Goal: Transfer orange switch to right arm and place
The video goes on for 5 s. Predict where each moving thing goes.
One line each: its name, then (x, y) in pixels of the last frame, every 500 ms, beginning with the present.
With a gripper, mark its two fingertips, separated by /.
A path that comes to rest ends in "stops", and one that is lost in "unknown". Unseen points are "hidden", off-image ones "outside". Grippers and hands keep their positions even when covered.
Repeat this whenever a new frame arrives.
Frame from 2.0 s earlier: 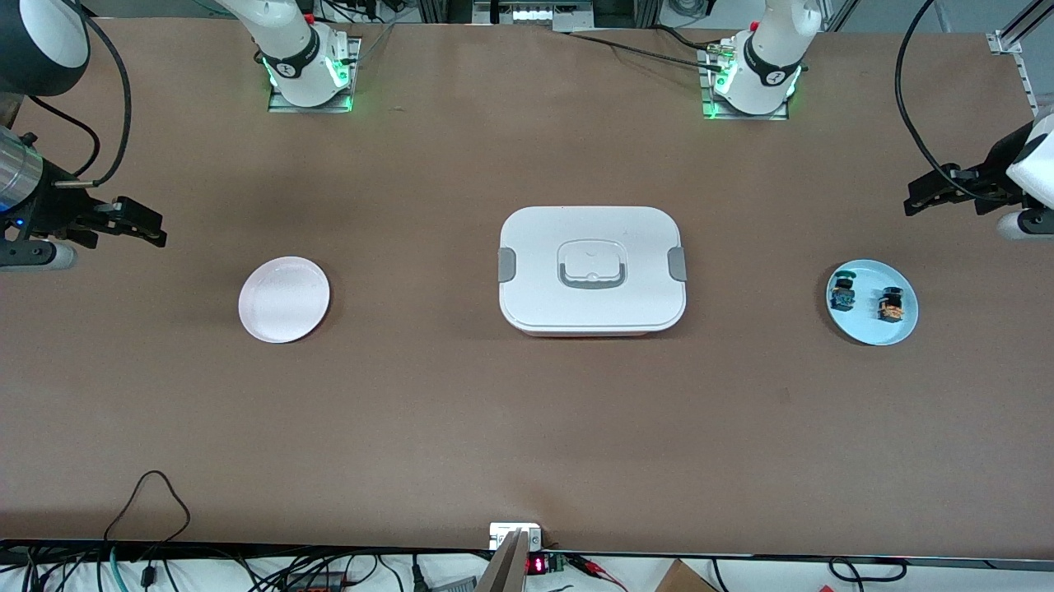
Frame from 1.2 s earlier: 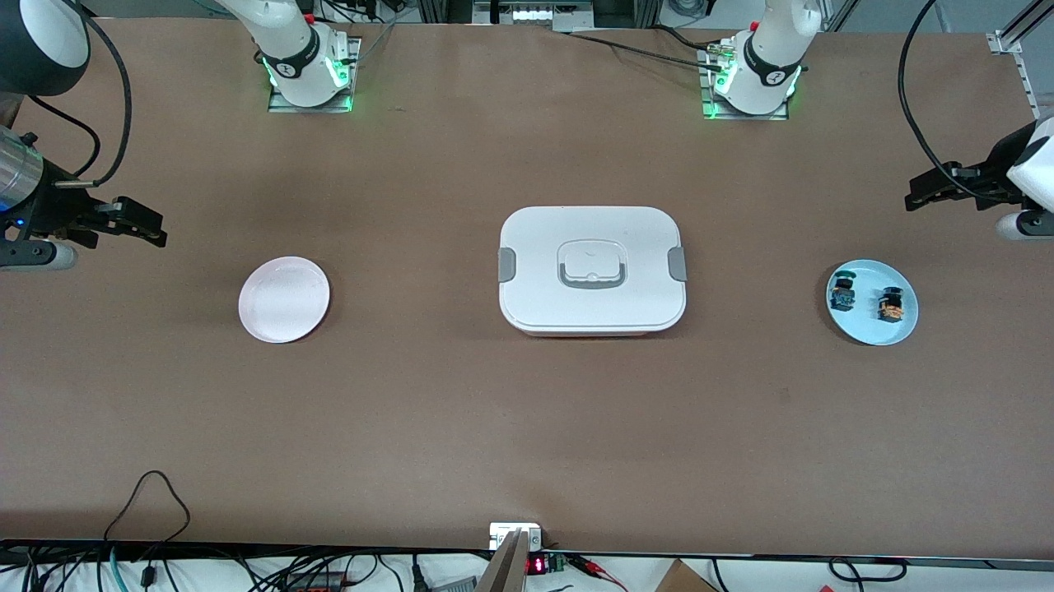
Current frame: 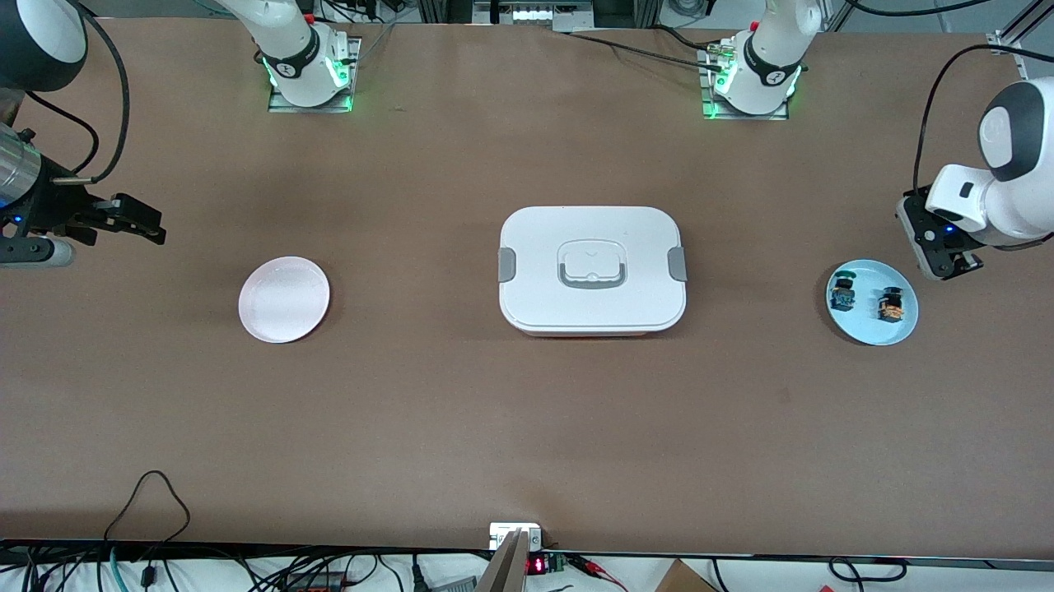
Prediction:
orange and black switch: (891, 304) (891, 304) (891, 304) (891, 304) (891, 304) (891, 304) (891, 304) (891, 304) (891, 304) (889, 304) (869, 289)
robot's left gripper: (901, 217)/(922, 263) (898, 258)/(900, 302) (907, 267)/(907, 309) (903, 278)/(903, 319) (902, 289)/(900, 330) (898, 288)/(897, 329) (896, 286)/(896, 327) (893, 285)/(894, 326) (892, 291)/(892, 323) (892, 297)/(890, 328) (879, 275)/(872, 309)

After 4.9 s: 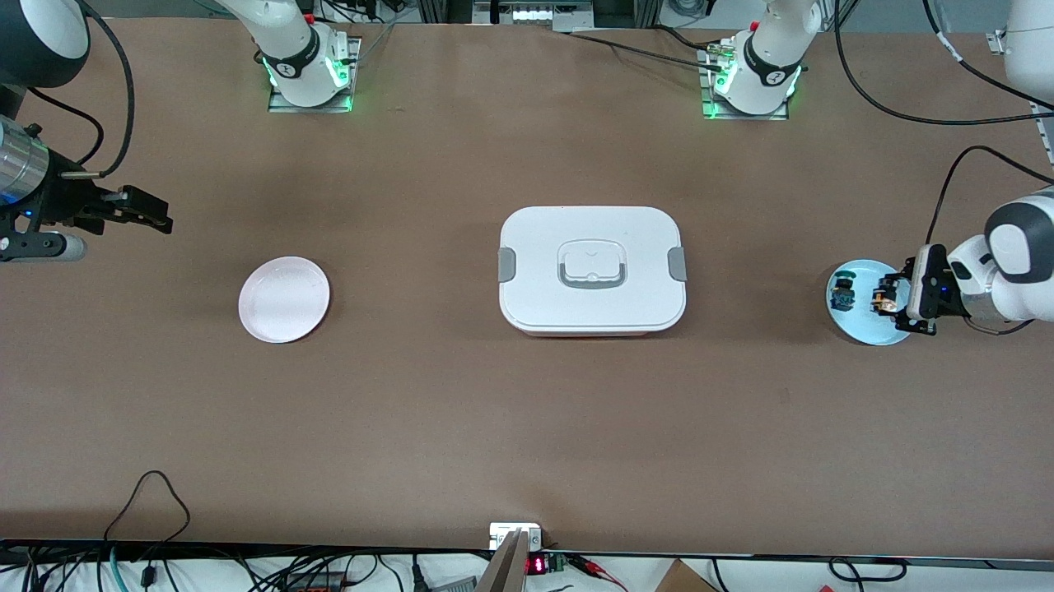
orange and black switch: (884, 296) (806, 261) (713, 241) (615, 209) (559, 192) (546, 192) (534, 191) stops
robot's left gripper: (887, 279)/(881, 313) (812, 242)/(800, 278) (720, 218)/(705, 257) (616, 175)/(605, 220) (532, 164)/(530, 212) stops
robot's right gripper: (105, 229)/(167, 228) (99, 227)/(161, 228) (103, 227)/(163, 228) (142, 223)/(198, 219) (240, 223)/(277, 211) (337, 212)/(360, 198) (417, 203)/(417, 197) (500, 214)/(510, 207) (518, 218)/(521, 209) (526, 220)/(530, 206) (535, 215)/(539, 201)

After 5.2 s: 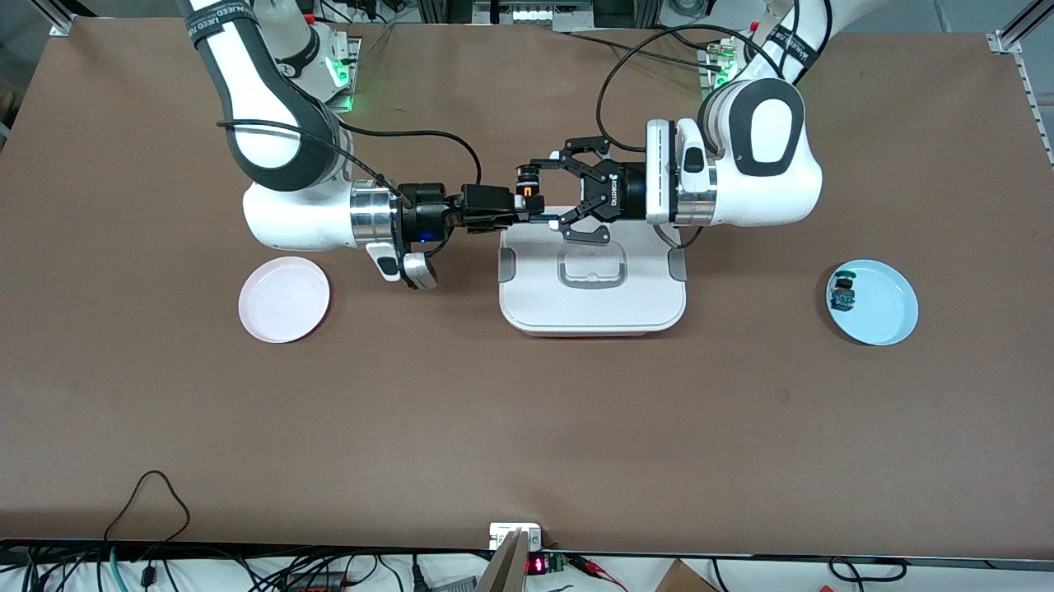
orange and black switch: (529, 191) (529, 191) (529, 189) (511, 198) (488, 208) (446, 218) (381, 227) (321, 234) (270, 239) (241, 256) (254, 272)
robot's left gripper: (530, 168)/(530, 216) (530, 168)/(530, 216) (548, 168)/(548, 232) (658, 201)/(656, 264) (797, 197)/(790, 259) (907, 195)/(908, 254) (949, 198)/(961, 260) (939, 228)/(967, 290) (920, 224)/(971, 279) (940, 228)/(1008, 277) (922, 214)/(992, 237)
robot's right gripper: (540, 213)/(543, 203) (541, 213)/(544, 203) (541, 213)/(544, 203) (538, 217)/(540, 206) (519, 230)/(520, 220) (457, 251)/(455, 243) (384, 259)/(384, 251) (338, 249)/(345, 237) (283, 261)/(295, 245) (244, 294)/(255, 276) (253, 307)/(260, 287)

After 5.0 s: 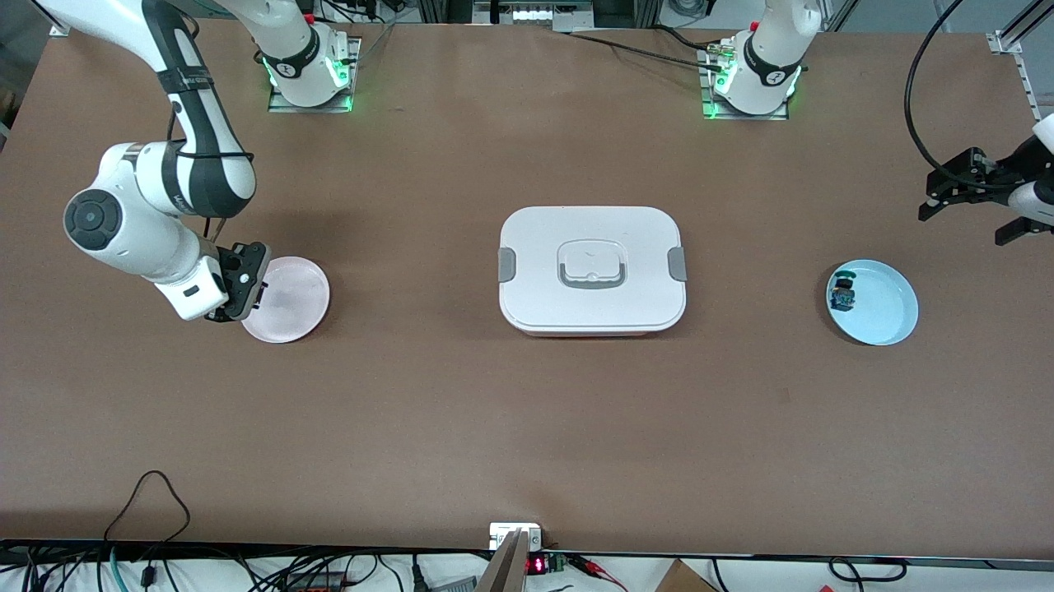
orange and black switch: (254, 271) (270, 276) (279, 283) (280, 291) stops
robot's left gripper: (923, 215)/(993, 238) (903, 207)/(970, 216) (917, 215)/(986, 222) stops
robot's right gripper: (253, 306)/(260, 287) (264, 305)/(270, 287) (278, 300)/(282, 282) (285, 303)/(287, 285) (288, 305)/(289, 288) (288, 309)/(290, 283) (274, 317)/(279, 275) (239, 314)/(256, 265) (201, 296)/(237, 251) (188, 253)/(238, 230) (143, 204)/(201, 192)

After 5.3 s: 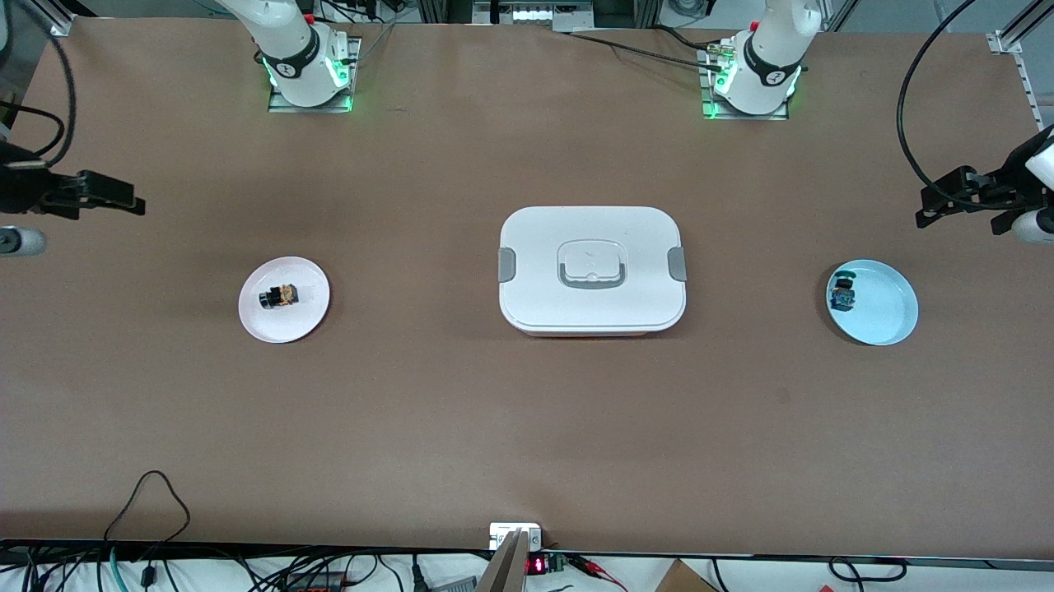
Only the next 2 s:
robot's right gripper: (82, 213)/(142, 209) (89, 237)/(150, 237) (94, 235)/(154, 235) (91, 223)/(151, 223) (85, 222)/(147, 222)

